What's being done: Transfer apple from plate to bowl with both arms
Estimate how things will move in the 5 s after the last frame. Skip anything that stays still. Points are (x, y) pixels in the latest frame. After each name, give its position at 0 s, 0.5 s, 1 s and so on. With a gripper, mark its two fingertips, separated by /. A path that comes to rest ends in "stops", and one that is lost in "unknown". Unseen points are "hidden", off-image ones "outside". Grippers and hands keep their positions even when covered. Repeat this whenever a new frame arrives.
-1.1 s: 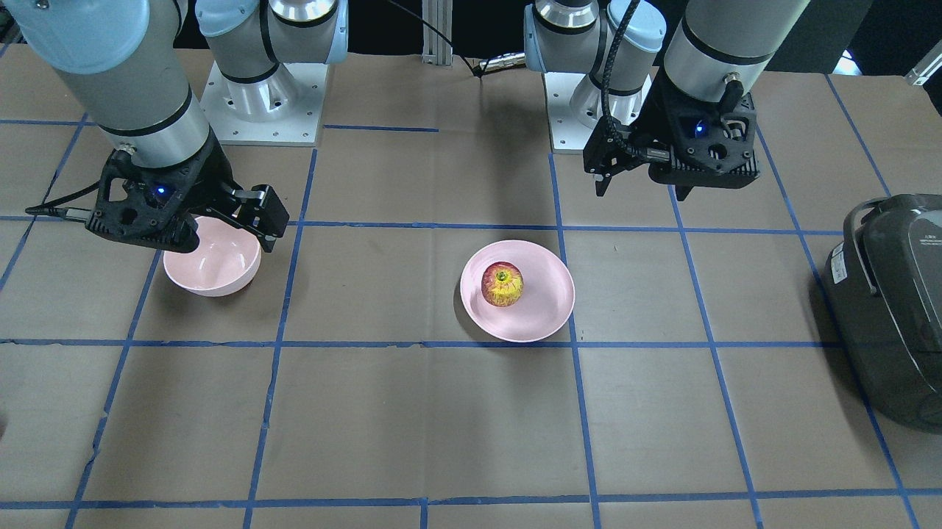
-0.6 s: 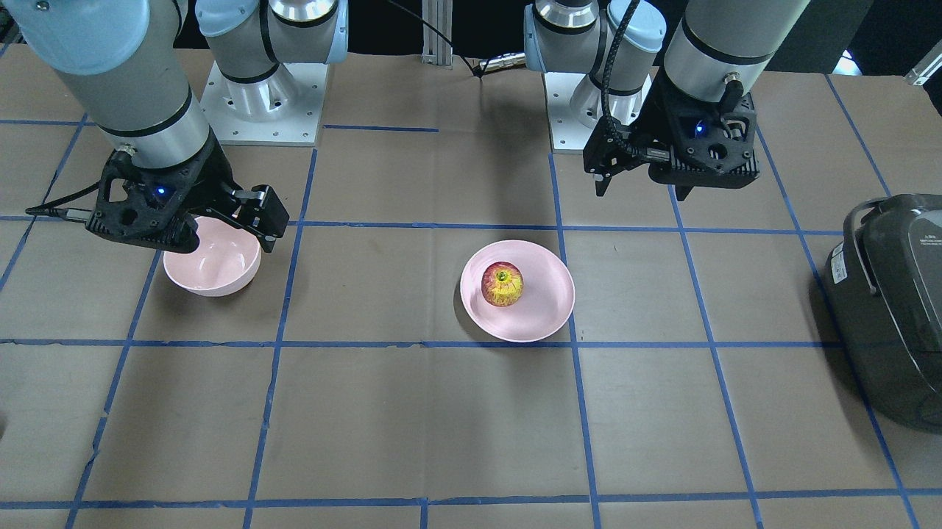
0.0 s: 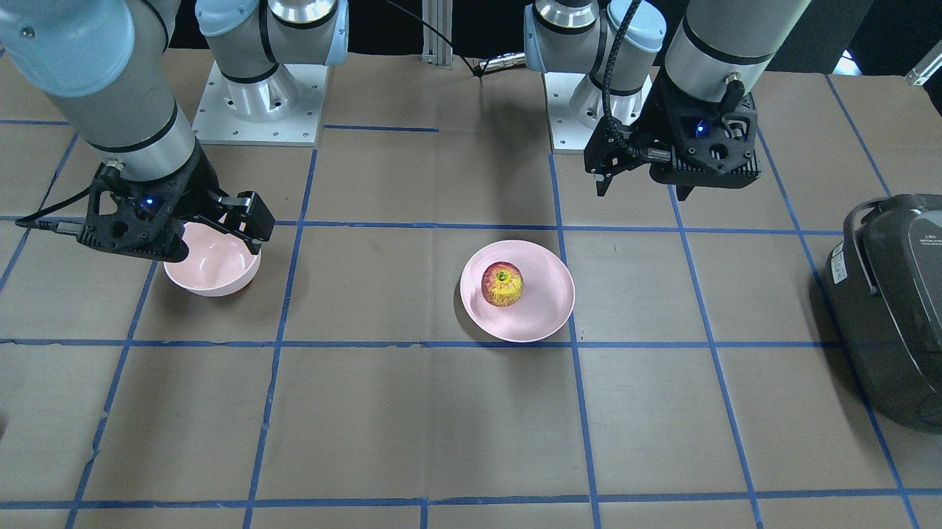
pink bowl: (213, 254) (213, 254) (213, 254) (215, 260) (220, 268) (254, 273) (291, 276) (332, 275) (353, 275) stops
robot's left gripper: (676, 195)/(604, 191) (676, 195)/(603, 191) (676, 195)/(603, 191) (676, 195)/(604, 191) (677, 195)/(604, 191) (672, 198)/(600, 194) (646, 202)/(577, 198) (564, 237)/(502, 233) (513, 276)/(462, 265) (514, 289)/(472, 265) (518, 295)/(481, 266)
robot's right gripper: (253, 248)/(182, 237) (196, 262)/(133, 252) (193, 277)/(136, 273) (196, 274)/(143, 273) (179, 272)/(172, 271) (192, 269)/(189, 269) (264, 270)/(261, 269) (309, 268)/(306, 268) (318, 274)/(293, 269) (273, 287)/(215, 273) (222, 266)/(154, 248)

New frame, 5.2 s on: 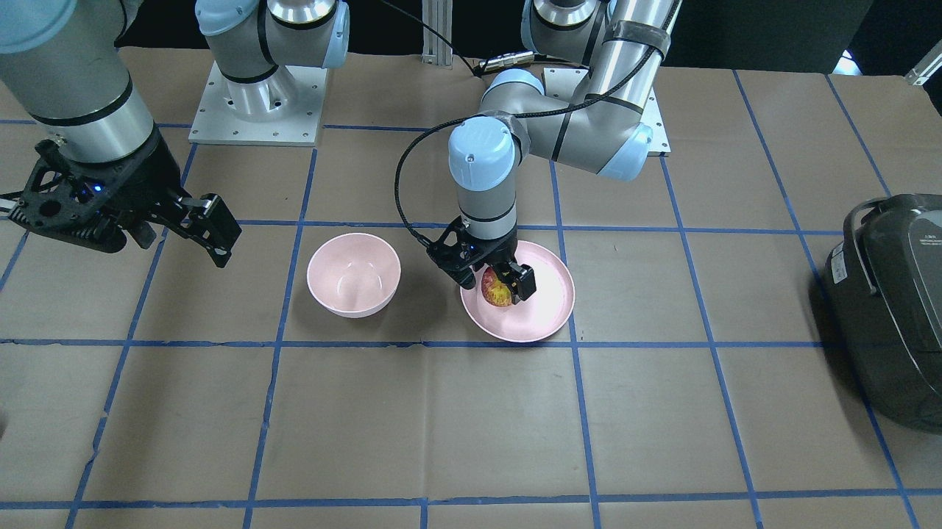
red-yellow apple: (502, 284) (500, 279) (497, 274) (496, 272) hidden hidden hidden (355, 291) stops
robot's left gripper: (517, 299)/(481, 270) (513, 307)/(481, 276) (513, 293)/(485, 272) (484, 282)/(443, 275) (407, 270)/(364, 274) (378, 275)/(334, 285) (385, 265)/(327, 275) (463, 232)/(399, 235) (579, 186)/(512, 177) (649, 173)/(580, 162) (657, 174)/(587, 166)
robot's right gripper: (222, 262)/(154, 245) (227, 264)/(159, 248) (225, 263)/(157, 247) (221, 258)/(151, 242) (214, 259)/(143, 246) (196, 260)/(123, 243) (197, 258)/(124, 241) (198, 256)/(125, 240) (243, 242)/(171, 231) (257, 239)/(184, 231) (258, 238)/(185, 229)

